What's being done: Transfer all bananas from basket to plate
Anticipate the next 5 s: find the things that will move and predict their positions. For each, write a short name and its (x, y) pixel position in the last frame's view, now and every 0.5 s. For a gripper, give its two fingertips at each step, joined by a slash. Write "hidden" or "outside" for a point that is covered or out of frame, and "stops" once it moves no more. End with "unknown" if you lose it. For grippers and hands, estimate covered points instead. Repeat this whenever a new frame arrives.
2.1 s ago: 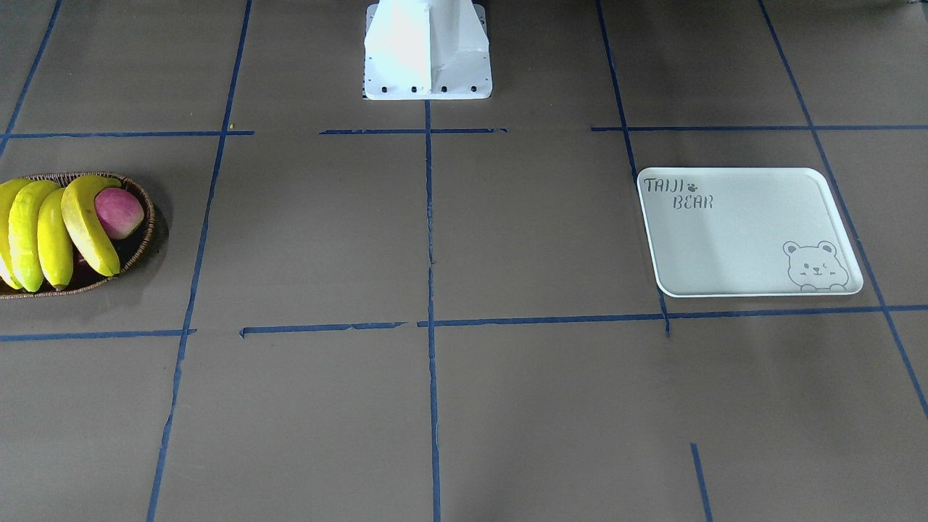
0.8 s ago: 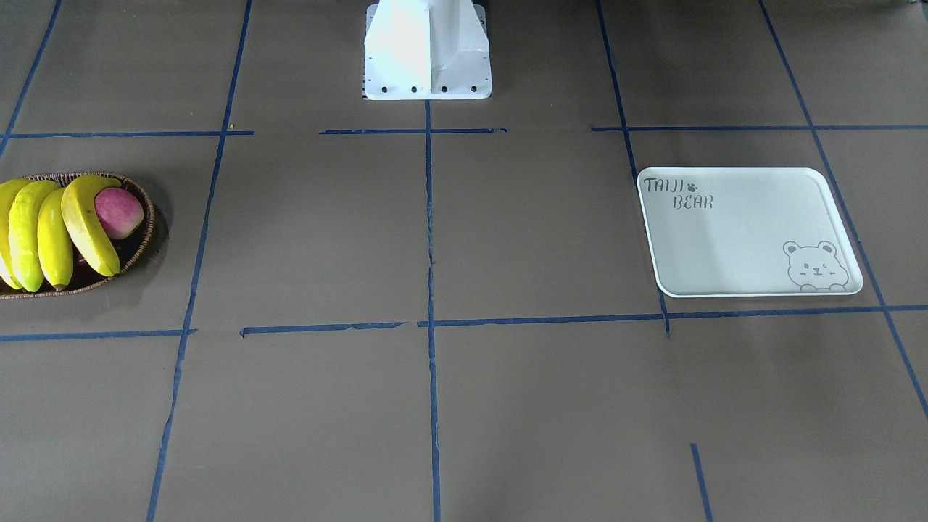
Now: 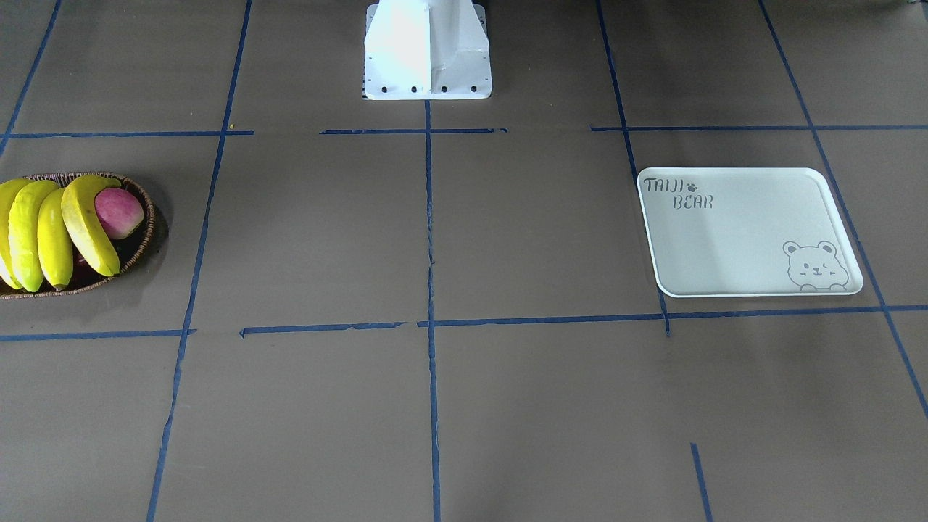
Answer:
darker yellow banana: (87, 225) (87, 225) (87, 225) (87, 225) (87, 225) (87, 225) (87, 225) (88, 225) (89, 225) (85, 218) (70, 199)
robot's right gripper: outside outside outside outside (70, 205)/(23, 217) (94, 189)/(48, 199) (103, 185)/(59, 194) (105, 188)/(61, 195) (99, 191)/(74, 195) (92, 185)/(71, 189) (76, 162)/(55, 169)

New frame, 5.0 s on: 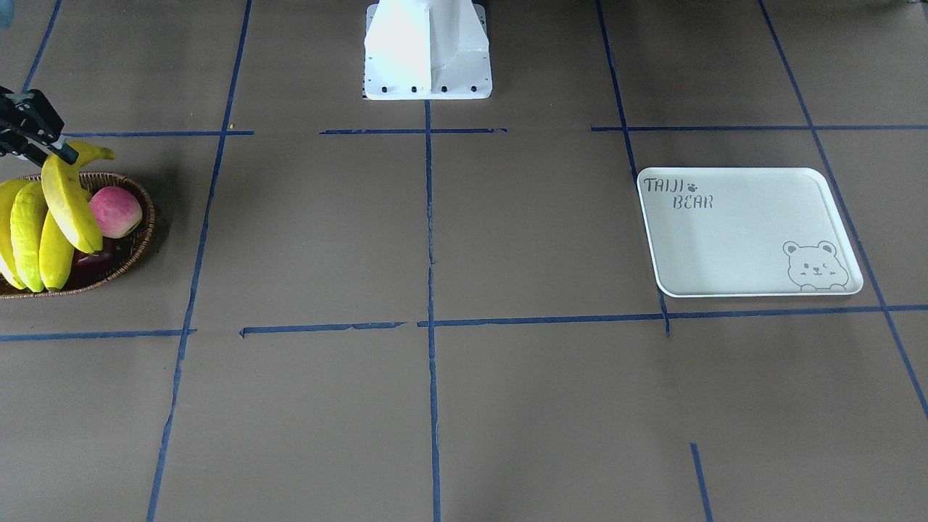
darker yellow banana: (70, 199) (154, 208) (248, 193) (342, 176) (407, 161) (420, 150) (434, 139) (444, 138) (452, 144) (460, 150) (566, 174)
robot's left gripper: outside outside (864, 192)/(832, 192) (711, 202)/(681, 203) (551, 183)/(518, 182) (484, 158)/(448, 156) (458, 150)/(420, 148) (446, 149)/(411, 147) (433, 149)/(419, 148) (449, 166)/(436, 167) (538, 215)/(523, 219)
robot's right gripper: (77, 161)/(57, 169) (154, 167)/(135, 176) (258, 173)/(238, 181) (350, 147)/(329, 154) (415, 113)/(393, 122) (428, 97)/(407, 107) (433, 93)/(412, 102) (436, 90)/(415, 100) (437, 83)/(414, 94) (447, 59)/(398, 85) (435, 46)/(385, 74)

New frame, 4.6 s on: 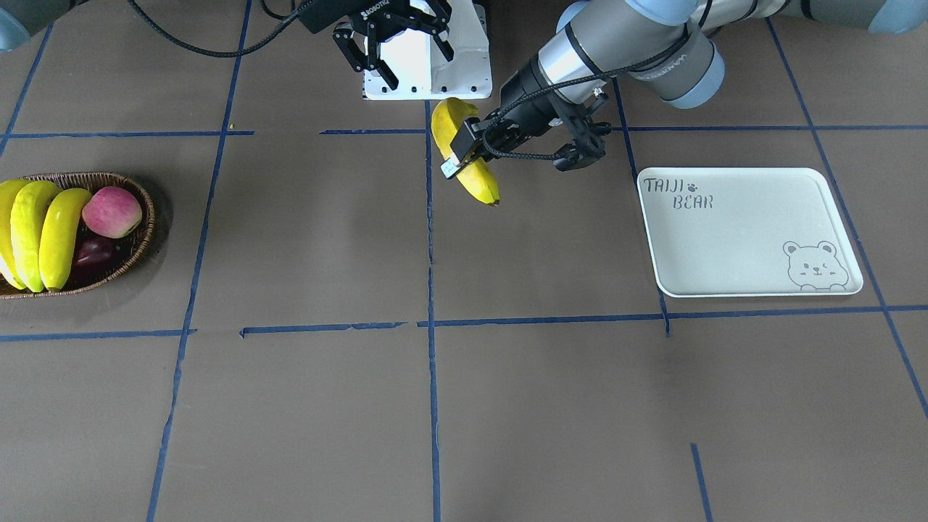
darker yellow banana: (461, 151) (592, 180) (722, 210) (791, 226) (797, 227) stops
robot's left gripper: (457, 174)/(444, 176) (571, 223)/(556, 227) (739, 244)/(723, 247) (802, 240)/(785, 244) (811, 233)/(795, 238) (816, 235)/(787, 243) (827, 229)/(780, 240) (798, 218)/(752, 232) (679, 200)/(635, 218) (606, 185)/(562, 202) (599, 184)/(555, 201)
robot's right gripper: (446, 56)/(396, 83) (430, 46)/(380, 75) (401, 63)/(350, 87) (385, 81)/(332, 101) (359, 93)/(304, 108) (343, 101)/(287, 115) (297, 118)/(236, 129) (185, 127)/(117, 137) (80, 141)/(6, 154) (48, 174)/outside (36, 185)/outside

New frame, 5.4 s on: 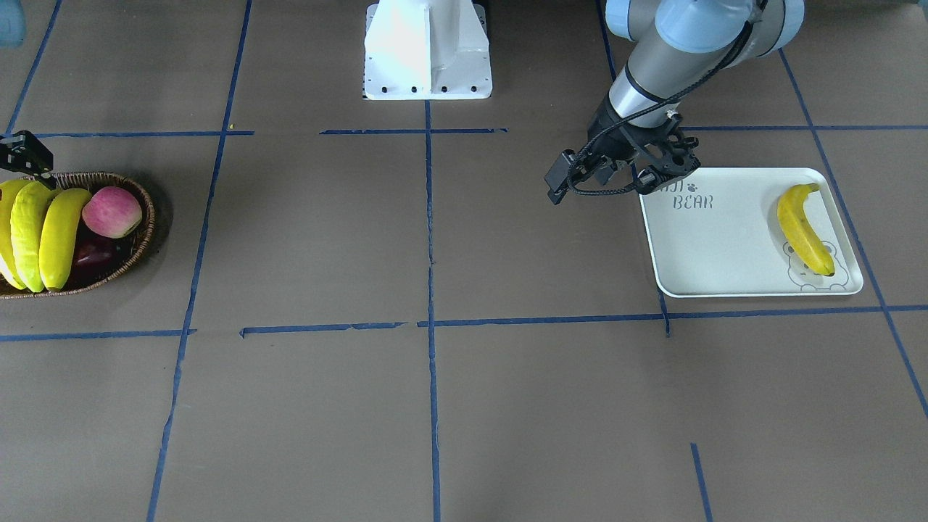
bright yellow banana: (26, 233) (19, 234) (12, 235) (5, 236) (16, 223) (63, 205) (204, 175) (345, 144) (396, 119) (416, 97) (416, 96)
robot's left gripper: (596, 183)/(553, 200) (594, 183)/(550, 200) (594, 183)/(550, 199) (594, 183)/(550, 199) (593, 183)/(549, 199) (586, 179)/(542, 195) (543, 171)/(501, 174) (501, 159)/(458, 155) (461, 147)/(416, 139) (439, 134)/(394, 124) (420, 122)/(389, 114)
robot's right gripper: (53, 186)/(2, 198) (54, 189)/(8, 200) (51, 195)/(13, 203) (23, 201)/(1, 205) (4, 186)/outside (67, 160)/(48, 170) (236, 133)/(217, 143) (370, 94)/(352, 105) (411, 64)/(394, 76) (417, 48)/(399, 61) (416, 47)/(399, 60)

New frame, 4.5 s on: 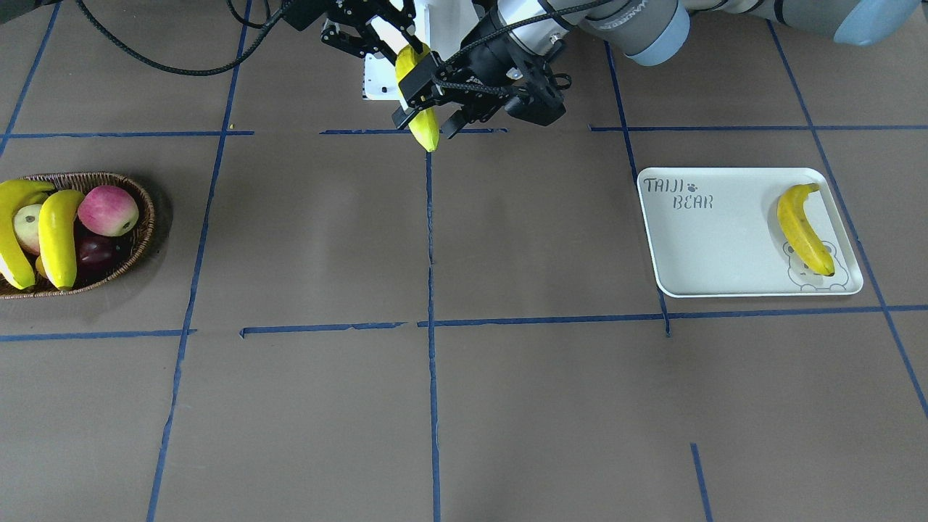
bright yellow banana: (416, 97) (416, 96) (419, 98) (480, 139) (546, 178) (654, 192) (718, 204) (752, 213) (758, 219) (758, 228) (758, 228)
robot's left gripper: (440, 135)/(395, 126) (423, 122)/(388, 113) (411, 121)/(394, 116) (430, 143)/(414, 139) (556, 208)/(538, 211) (671, 221)/(656, 227) (730, 226)/(715, 233) (760, 238)/(744, 244) (767, 242)/(751, 248) (812, 234)/(766, 249) (789, 220)/(746, 235)
robot's right gripper: (416, 48)/(399, 62) (416, 47)/(399, 60) (420, 41)/(393, 61) (421, 18)/(373, 56) (398, 9)/(350, 47) (357, 47)/(308, 76) (342, 60)/(292, 86) (336, 64)/(285, 88) (300, 78)/(248, 100) (201, 119)/(138, 135) (46, 146)/outside

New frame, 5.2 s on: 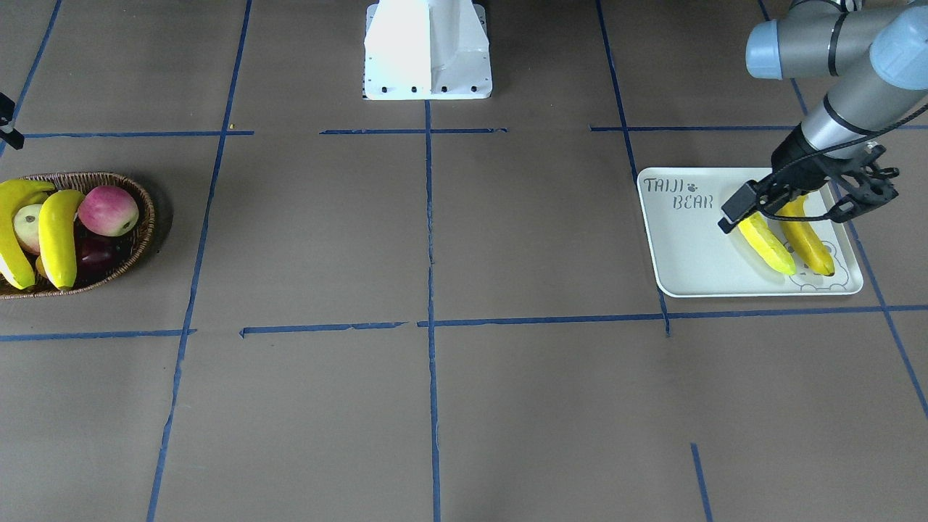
long-stemmed yellow banana: (9, 232) (9, 232) (9, 232) (9, 232) (9, 232) (9, 232) (7, 219) (6, 205) (133, 194) (295, 184) (361, 158)
robot's left gripper: (768, 215)/(727, 231) (725, 200)/(686, 215) (720, 196)/(681, 211) (719, 196)/(680, 212) (720, 196)/(681, 212) (721, 197)/(682, 213) (721, 198)/(682, 214) (701, 200)/(662, 215) (622, 195)/(580, 206) (547, 173)/(507, 177) (482, 170)/(437, 170)
robot's right gripper: (25, 147)/outside outside outside (1, 185)/outside (11, 197)/outside (9, 203)/outside outside outside (149, 166)/(131, 175) (298, 143)/(280, 151) (377, 113)/(360, 124)

